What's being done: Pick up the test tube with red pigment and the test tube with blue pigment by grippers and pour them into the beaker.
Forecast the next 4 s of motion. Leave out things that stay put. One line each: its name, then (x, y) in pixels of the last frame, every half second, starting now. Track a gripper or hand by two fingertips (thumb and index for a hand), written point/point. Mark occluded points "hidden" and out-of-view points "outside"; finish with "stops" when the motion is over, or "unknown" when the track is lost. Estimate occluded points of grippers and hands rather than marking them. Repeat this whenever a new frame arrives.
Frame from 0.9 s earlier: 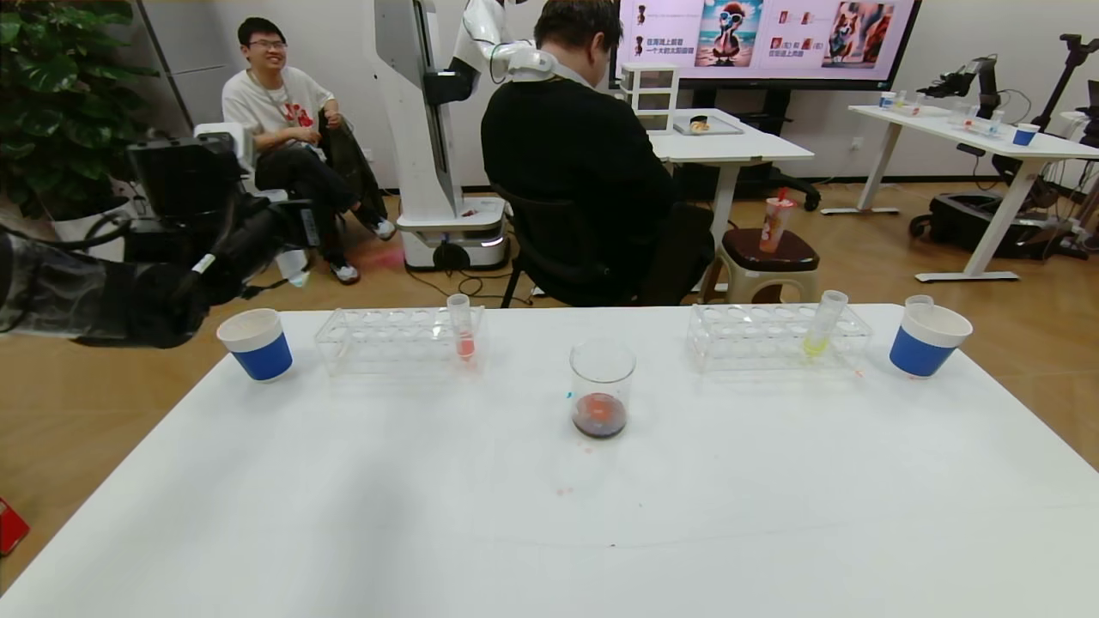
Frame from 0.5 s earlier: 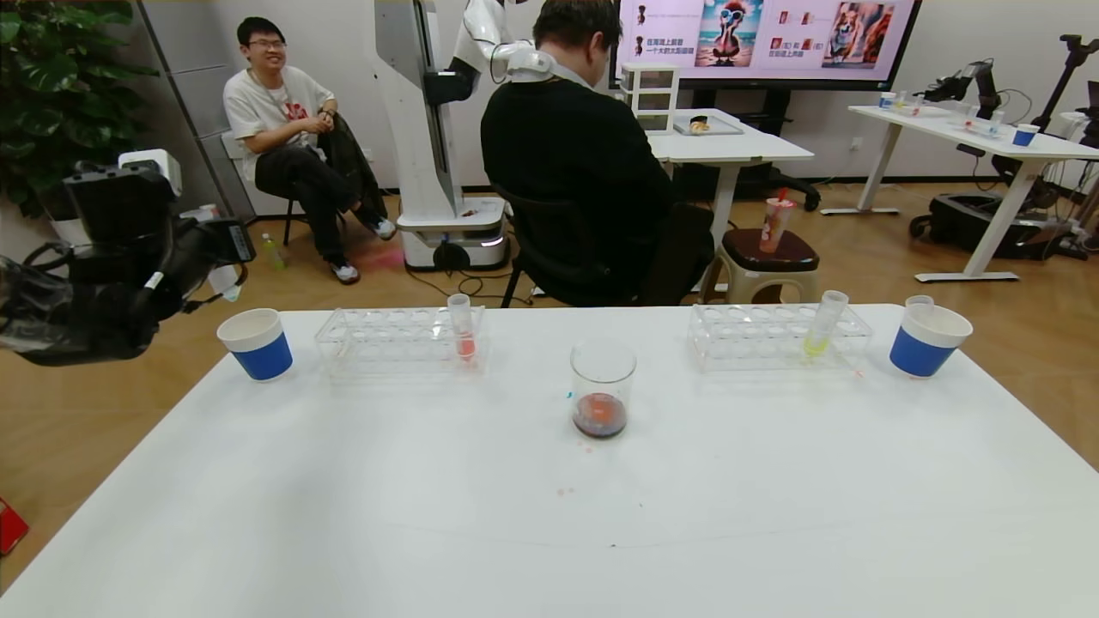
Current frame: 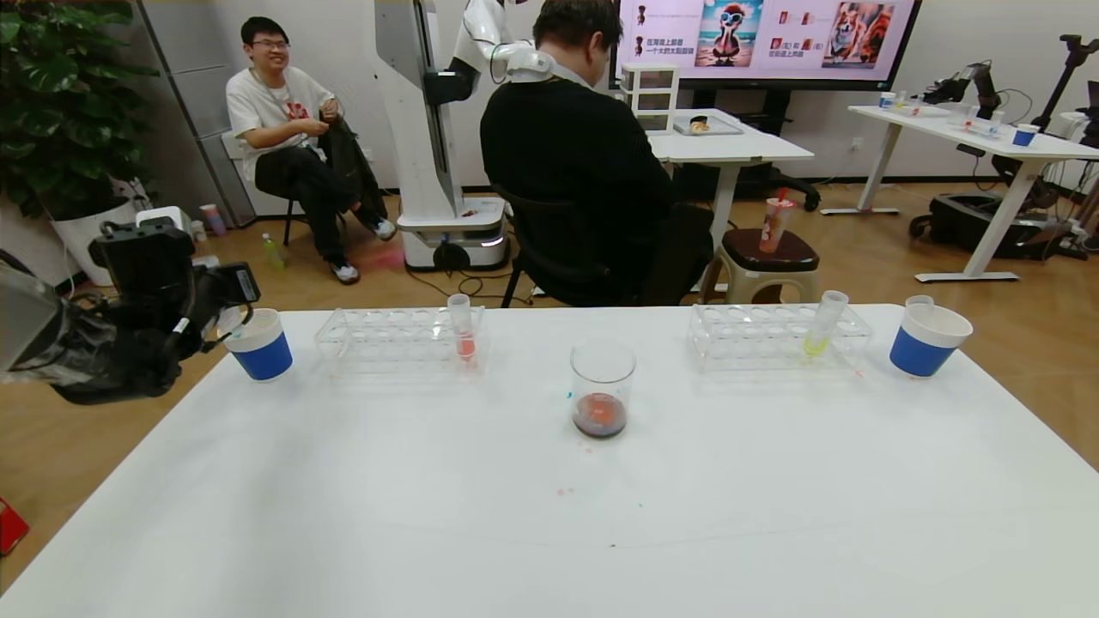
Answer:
clear test tube: (222, 302) (242, 330) (246, 333) hidden hidden (254, 342) stops
human hand on the left: (321, 122)/(328, 127) (296, 130)/(303, 136) (263, 132)/(267, 138) (241, 136)/(242, 143) (222, 142)/(223, 149) outside (323, 137)/(328, 143) (318, 127)/(324, 131) (318, 123)/(323, 126)
human hand on the right: (326, 106)/(331, 112) (338, 94)/(343, 96) (359, 92)/(365, 93) (371, 89)/(378, 91) (372, 83)/(378, 85) (371, 78)/(376, 79) (367, 76)/(373, 77) (340, 95)/(345, 100) (327, 110)/(331, 117)
robot's left gripper: (215, 272)/(237, 268) (234, 303)/(254, 299) (228, 312)/(265, 305) (220, 292)/(294, 279) (328, 232)/(400, 231) (296, 163)/(386, 169) (124, 167)/(260, 183) outside outside

